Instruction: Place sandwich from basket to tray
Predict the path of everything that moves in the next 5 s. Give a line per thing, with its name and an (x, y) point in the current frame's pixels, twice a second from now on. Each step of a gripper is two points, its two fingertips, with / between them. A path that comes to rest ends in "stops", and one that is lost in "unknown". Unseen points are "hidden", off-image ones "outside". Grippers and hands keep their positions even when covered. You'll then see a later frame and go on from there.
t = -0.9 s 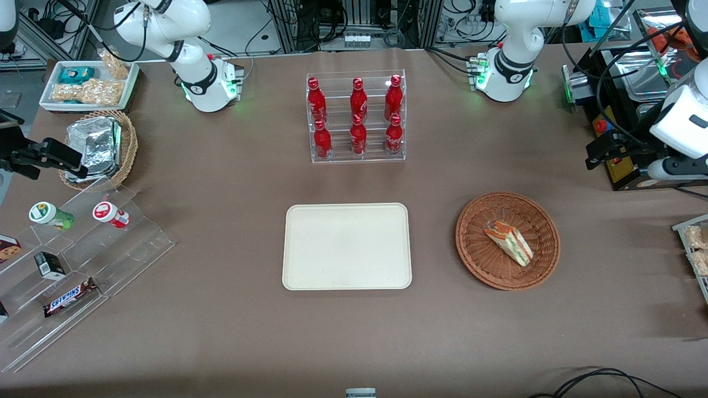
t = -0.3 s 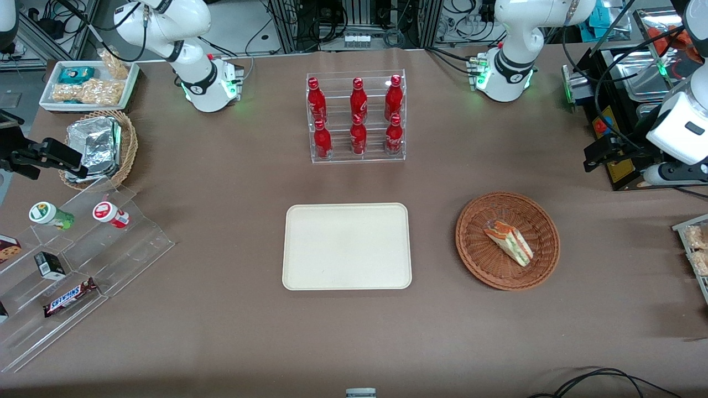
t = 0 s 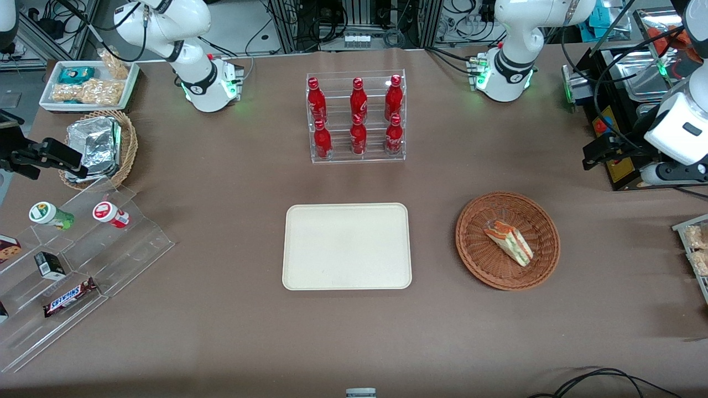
wrapped triangular sandwich: (510, 242) (510, 242) (510, 242) (510, 242) (510, 242) (510, 242) (506, 240) (460, 250) (390, 252) (358, 249) (345, 248)
gripper: (587, 166)/(632, 164) (569, 176)/(611, 175) (530, 216)/(566, 211) (512, 241)/(533, 218) (508, 249)/(519, 221) (502, 244)/(512, 224) (510, 233)/(513, 227) (459, 234)/(464, 231) (387, 237)/(392, 236) (350, 229)/(355, 228) (345, 232)/(349, 232)

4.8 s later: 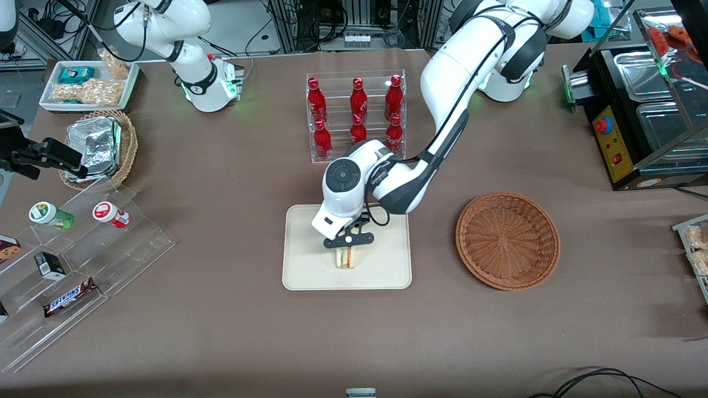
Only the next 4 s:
gripper: (344, 230)/(349, 230) (340, 235)/(354, 232) (334, 223)/(366, 217) (395, 214)/(429, 199) (442, 221)/(476, 204) (464, 203)/(501, 188) (493, 204)/(530, 187) (530, 190)/(570, 177) (580, 165)/(627, 161)

